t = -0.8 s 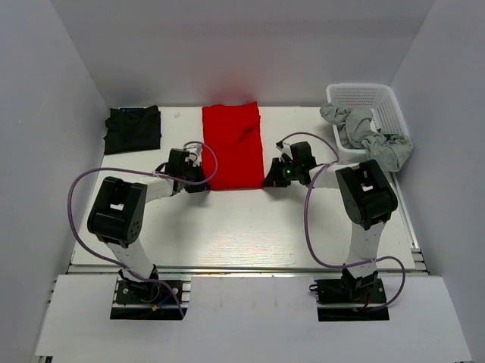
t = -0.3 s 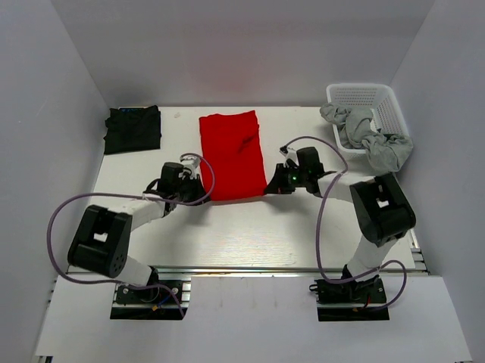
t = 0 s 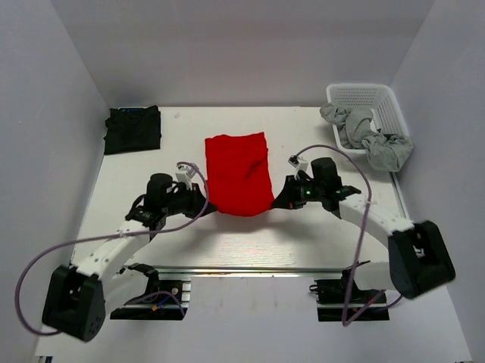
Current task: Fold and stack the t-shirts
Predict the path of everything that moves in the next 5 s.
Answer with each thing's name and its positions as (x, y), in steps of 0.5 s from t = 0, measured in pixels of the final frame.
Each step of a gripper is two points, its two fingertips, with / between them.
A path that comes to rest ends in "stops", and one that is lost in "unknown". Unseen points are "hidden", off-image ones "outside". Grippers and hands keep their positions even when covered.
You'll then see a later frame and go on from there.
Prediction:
red t-shirt: (239, 175) (240, 186) (241, 193) (239, 187) (236, 178) (236, 176) (236, 175) (237, 174) (231, 170) (204, 158) (175, 134)
robot's left gripper: (216, 208)/(216, 208) (218, 206)/(218, 206) (214, 194)/(214, 194) (202, 173)/(202, 173) (201, 162)/(201, 162) (190, 154)/(208, 148) (199, 173)/(214, 171) (210, 172)/(219, 172) (213, 168)/(213, 168) (182, 142)/(183, 143) (156, 112)/(157, 112)
robot's right gripper: (271, 204)/(271, 204) (276, 197)/(276, 197) (273, 179)/(273, 179) (265, 157)/(265, 157) (259, 147)/(259, 147) (258, 139)/(273, 143) (266, 155)/(284, 158) (274, 166)/(293, 169) (290, 170)/(311, 173) (294, 172)/(315, 176) (289, 178)/(310, 181)

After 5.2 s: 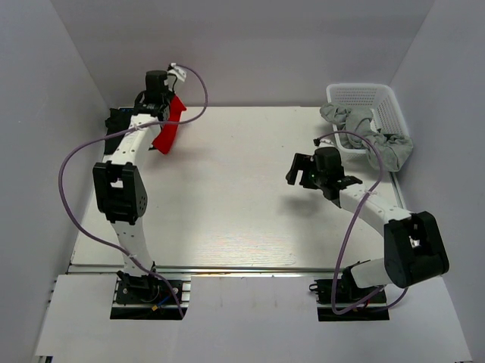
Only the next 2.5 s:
red t-shirt: (167, 125) (148, 122) (135, 121) (129, 126) stops
robot's left gripper: (151, 99)/(152, 100) (131, 104)/(132, 104) (117, 105)/(118, 106) (102, 100)/(124, 105) (131, 104)/(154, 105) (199, 167)/(222, 173)
robot's right gripper: (287, 176)/(308, 179) (283, 174)/(304, 177) (281, 173)/(301, 176) (278, 172)/(297, 175) (279, 173)/(298, 175) (292, 183)/(313, 185)

